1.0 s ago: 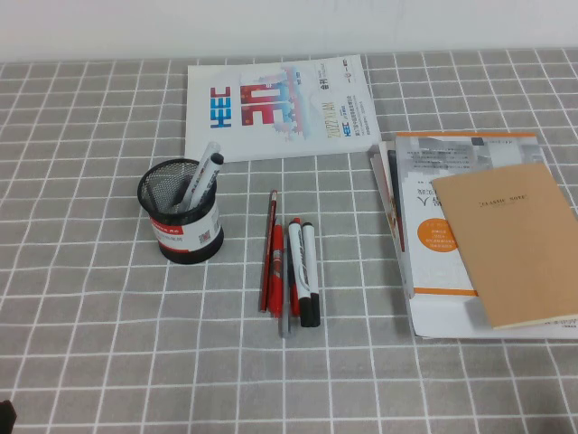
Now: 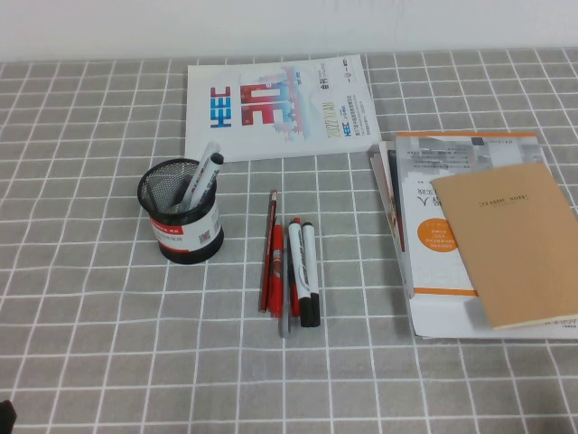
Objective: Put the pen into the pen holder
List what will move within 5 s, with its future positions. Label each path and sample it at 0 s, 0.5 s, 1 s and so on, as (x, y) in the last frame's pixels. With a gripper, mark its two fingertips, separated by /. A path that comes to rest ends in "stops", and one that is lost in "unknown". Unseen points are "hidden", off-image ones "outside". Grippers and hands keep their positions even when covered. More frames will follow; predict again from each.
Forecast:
white marker with black cap: (301, 275) (301, 275) (301, 275) (301, 275) (301, 275) (301, 275) (301, 274) (301, 273) (302, 272) (292, 203) (150, 141)
dark red pencil: (268, 250) (268, 250) (268, 250) (268, 250) (268, 250) (268, 250) (263, 252) (251, 257) (238, 261) (227, 263) (227, 263)
red pen: (276, 268) (276, 268) (276, 268) (276, 268) (276, 268) (276, 268) (273, 269) (266, 272) (258, 275) stops
robot's right gripper: outside outside outside outside (517, 272)/(517, 272) (366, 244)/(367, 244) (284, 247)/(309, 236) (285, 263)/(308, 251) (295, 261)/(303, 257) (274, 180)/(284, 176) (149, 152)/(158, 148)

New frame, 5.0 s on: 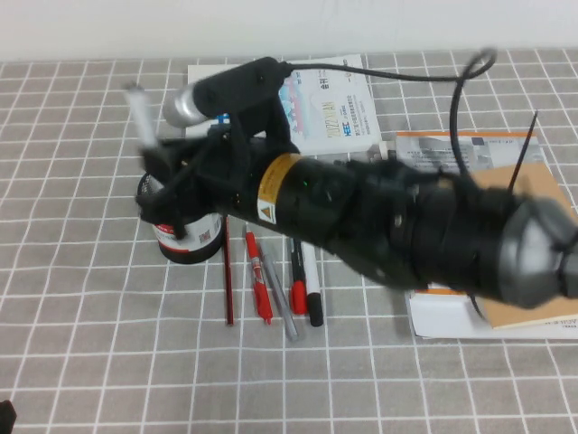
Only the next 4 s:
white marker with black cap: (150, 141) (147, 141) (176, 188) (177, 183) stops
robot's right gripper: (149, 152)/(158, 148) (127, 122)/(151, 111) (134, 81)/(142, 77) (169, 43)/(169, 43) (419, 206)/(419, 206) outside outside outside outside

